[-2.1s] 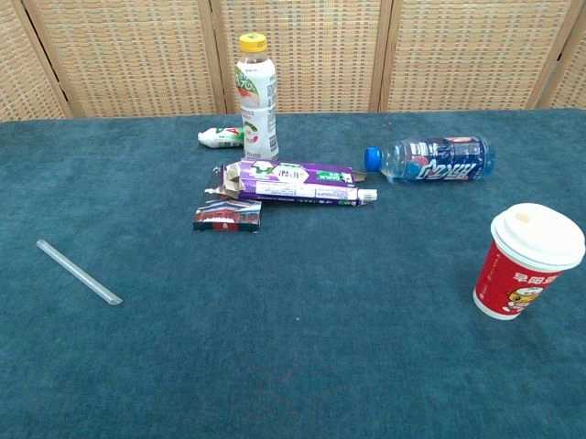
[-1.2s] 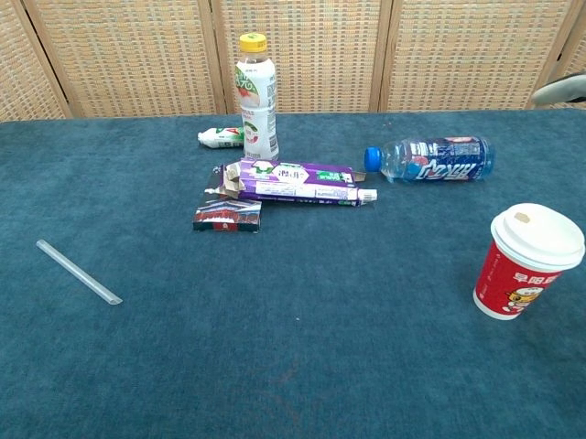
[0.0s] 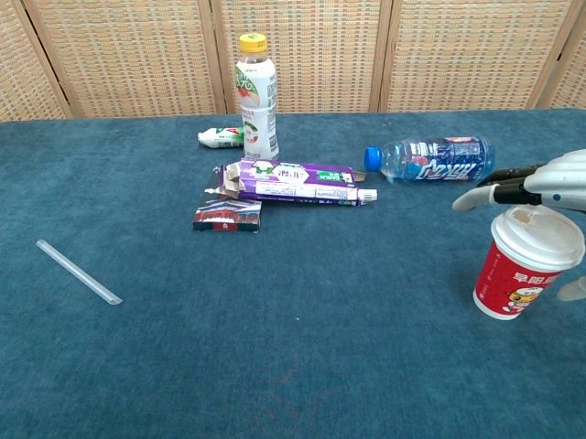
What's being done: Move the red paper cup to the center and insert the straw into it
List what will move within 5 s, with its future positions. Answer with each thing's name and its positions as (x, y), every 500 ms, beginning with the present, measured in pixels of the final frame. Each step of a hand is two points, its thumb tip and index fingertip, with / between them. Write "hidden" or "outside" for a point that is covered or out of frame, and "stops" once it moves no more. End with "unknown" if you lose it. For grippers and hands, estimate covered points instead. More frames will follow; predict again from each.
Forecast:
red paper cup with white lid: (526, 262) (511, 251) (386, 201) (264, 196) (213, 228) (223, 235) (228, 240) (216, 247) stops
right robot hand: (559, 295)/(453, 207) (531, 275)/(476, 227) (404, 219)/(348, 173) (275, 211)/(225, 160) (220, 250)/(176, 192) (229, 258)/(186, 199) (243, 265)/(193, 205) (252, 265)/(188, 196) (319, 213)/(236, 132) (399, 145)/(304, 64) outside

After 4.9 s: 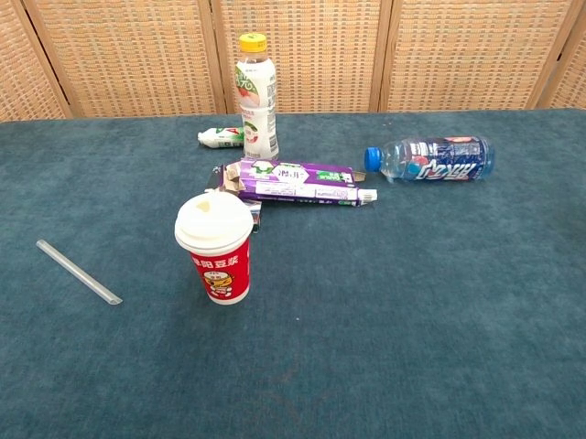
clear plastic straw: (79, 272) (79, 272) (79, 272) (79, 272) (79, 272) (79, 272) (78, 272) (74, 269) (77, 204) (102, 69) (167, 64)
left robot hand: outside (5, 163)/(45, 102) (23, 239)/(69, 203) (35, 250)/(62, 225) (44, 257)/(62, 241) (50, 256)/(63, 248) (50, 262)/(64, 253) (50, 259)/(57, 251) (52, 192)/(59, 184) (79, 39)/(89, 31) (152, 3)/(166, 1)

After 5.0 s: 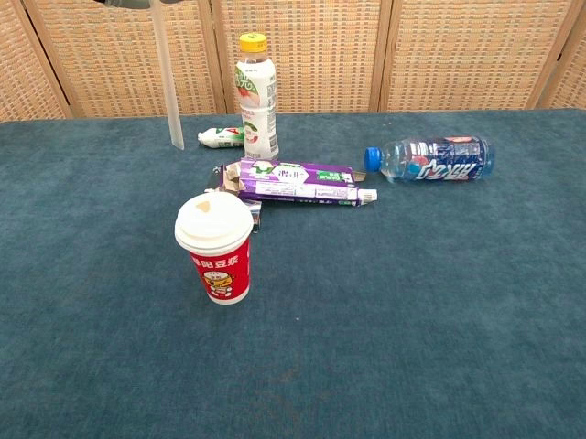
clear plastic straw: (165, 62) (200, 83) (201, 117) (197, 125) (205, 133) (206, 150) (202, 172) (205, 203) (204, 221) stops
left robot hand: (149, 3)/(163, 0) (190, 13)/(204, 9) (194, 50)/(209, 47) (189, 60)/(203, 57) (198, 72)/(212, 68) (199, 90)/(214, 86) (195, 115)/(210, 112) (198, 155)/(213, 151) (193, 181)/(230, 177) (159, 168)/(292, 152) (143, 141)/(277, 108)

